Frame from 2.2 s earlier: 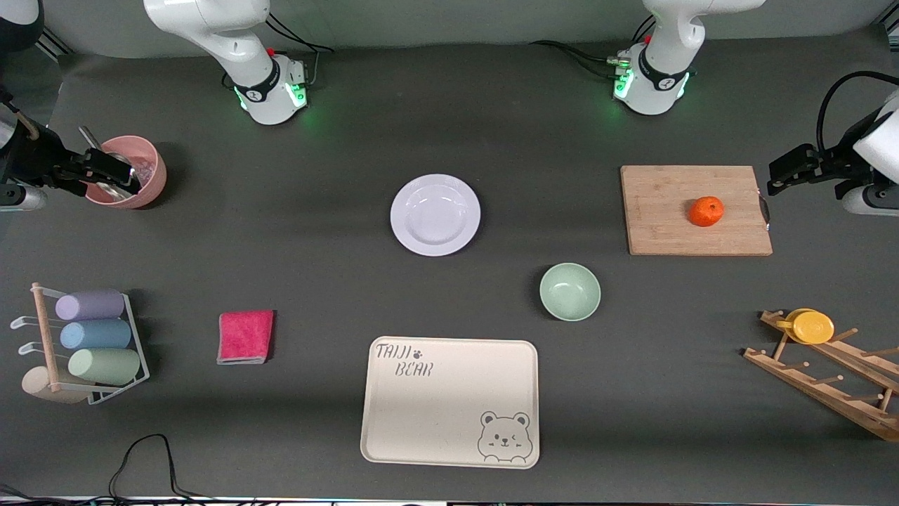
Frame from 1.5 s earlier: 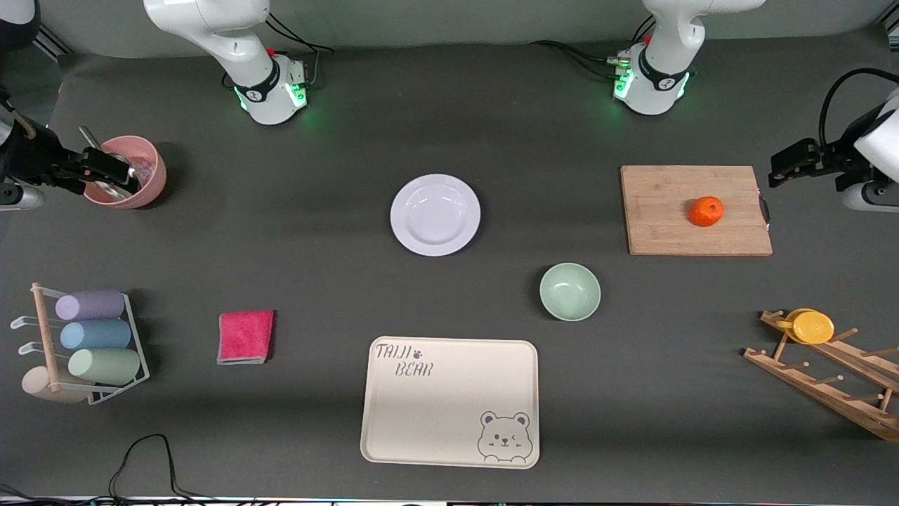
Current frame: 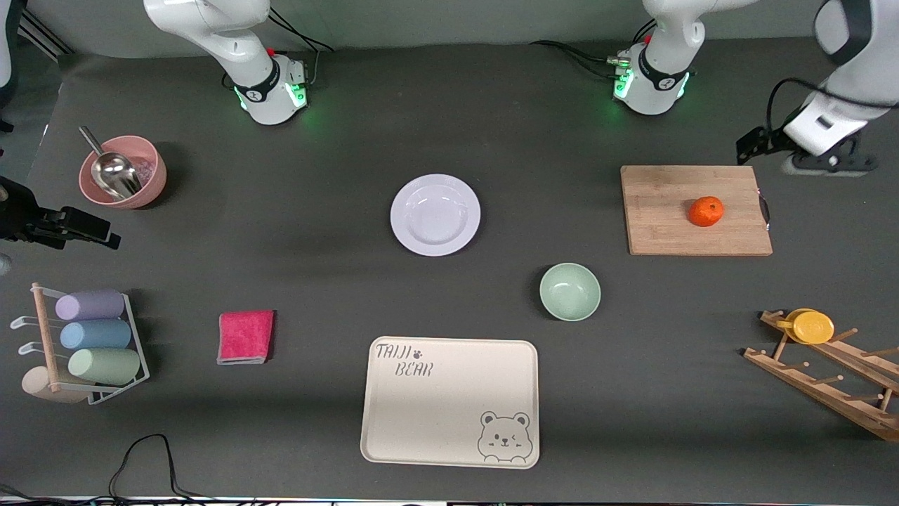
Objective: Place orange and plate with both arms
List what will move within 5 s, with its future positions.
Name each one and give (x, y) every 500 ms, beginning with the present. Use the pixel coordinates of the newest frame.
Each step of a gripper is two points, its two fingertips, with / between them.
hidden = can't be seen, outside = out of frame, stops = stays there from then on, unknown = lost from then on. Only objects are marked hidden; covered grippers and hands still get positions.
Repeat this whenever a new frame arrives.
orange: (707, 211) (707, 211) (707, 211) (707, 211) (707, 212) (755, 190) (795, 157) (702, 146) (531, 147) (441, 154) (434, 188)
robot's left gripper: (741, 161)/(787, 163) (707, 195)/(747, 197) (695, 204)/(733, 205) (686, 212)/(723, 214) (692, 213)/(720, 214) (721, 205)/(751, 206) (826, 131)/(872, 131) (675, 148)/(719, 147) (489, 148)/(528, 143) (421, 157)/(455, 150) (419, 188)/(447, 183)
robot's right gripper: (66, 244)/(116, 244) (104, 268)/(148, 267) (182, 297)/(216, 299) (237, 297)/(260, 304) (247, 298)/(266, 307) (270, 300)/(285, 312) (300, 294)/(308, 304) (326, 284)/(329, 295) (335, 280)/(340, 291) (323, 286)/(325, 298) (318, 286)/(319, 299)

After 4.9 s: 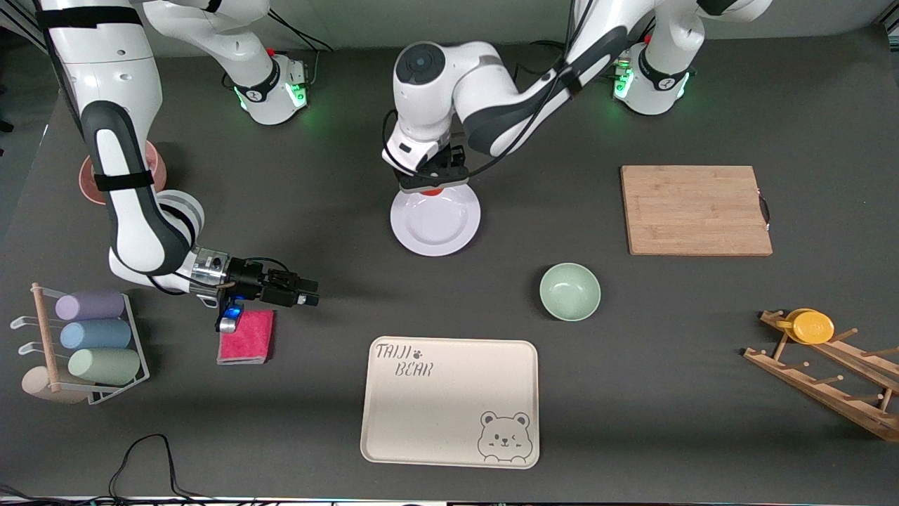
orange: (433, 183) (438, 202) (438, 209) stops
robot's left gripper: (414, 183)/(444, 178) (426, 203)/(452, 198) (425, 211)/(450, 207) (418, 216)/(453, 210) (451, 190)/(495, 180) (633, 193)/(689, 180) (787, 206)/(847, 198) (796, 216)/(857, 211) (786, 205)/(849, 201) (781, 200)/(842, 198) (770, 199)/(832, 199)
robot's right gripper: (318, 288)/(319, 300) (314, 283)/(314, 297) (305, 280)/(300, 297) (313, 279)/(312, 277) (342, 261)/(340, 252) (361, 247)/(362, 232) (384, 236)/(384, 215) (387, 233)/(387, 212) (390, 233)/(389, 212) (393, 232)/(392, 210) (398, 232)/(398, 212)

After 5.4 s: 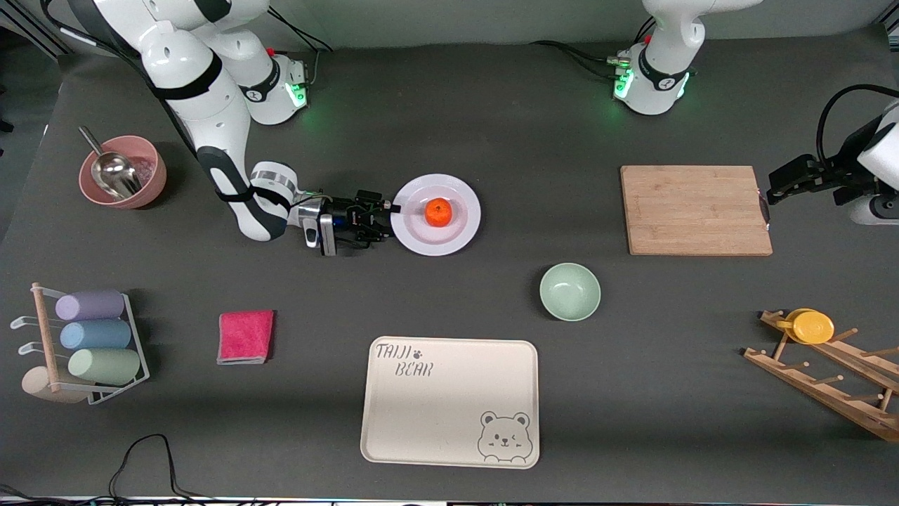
orange: (438, 212) (434, 205) (431, 199) (431, 205) (430, 215) (422, 252) (414, 289) (412, 334) (417, 377) (422, 401) (427, 402)
white plate: (435, 215) (435, 211) (434, 209) (434, 217) (433, 227) (424, 251) (416, 274) (413, 317) (420, 362) (425, 384) (430, 385)
robot's right gripper: (400, 231)/(401, 210) (399, 227)/(400, 222) (400, 226)/(400, 224) (399, 231)/(399, 229) (397, 236)/(397, 236) (384, 251)/(384, 251) (372, 286)/(371, 286) (366, 331)/(366, 331) (374, 373)/(374, 372) (379, 392)/(380, 392) (387, 394)/(387, 394)

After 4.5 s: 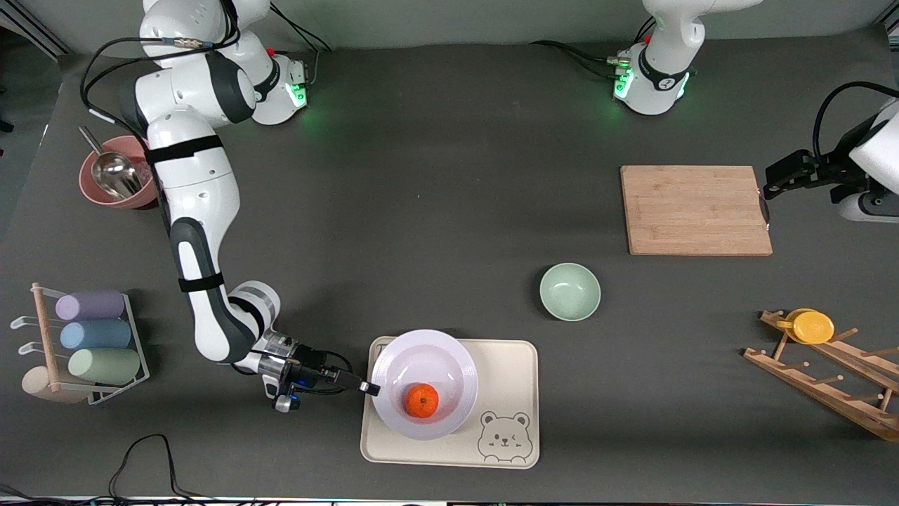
robot's right gripper: (379, 392)/(379, 392) (387, 394)/(387, 394) (395, 394)/(395, 394) (395, 395)/(396, 395) (382, 402)/(381, 400) (362, 407)/(364, 401) (330, 372)/(335, 367) (288, 322)/(304, 314) (240, 305)/(269, 300) (191, 297)/(230, 291) (116, 274)/(164, 268)

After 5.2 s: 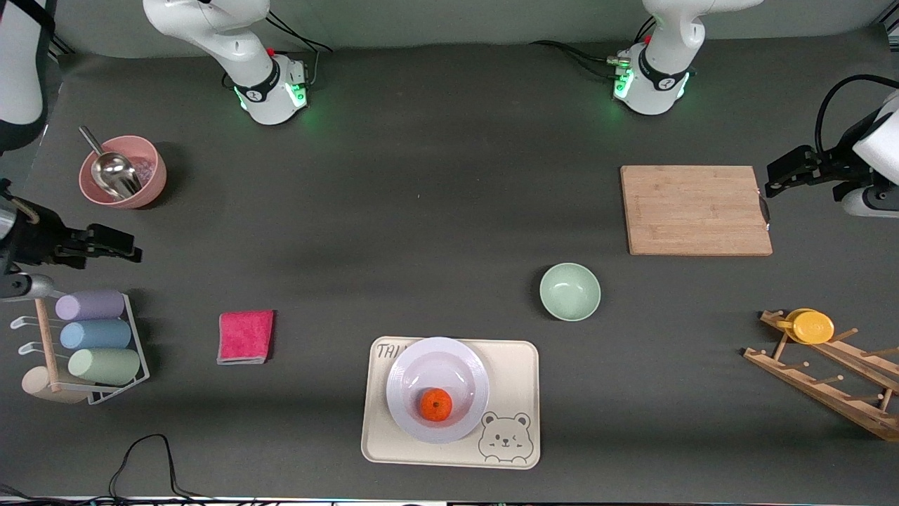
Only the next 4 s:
robot's right gripper: (88, 263)/(139, 258) (38, 246)/(94, 241) (14, 240)/(71, 235) (46, 238)/(102, 237) (34, 234)/(91, 234) (65, 232)/(116, 230) (73, 228)/(124, 225) (78, 218)/(130, 214) (79, 216)/(131, 212)

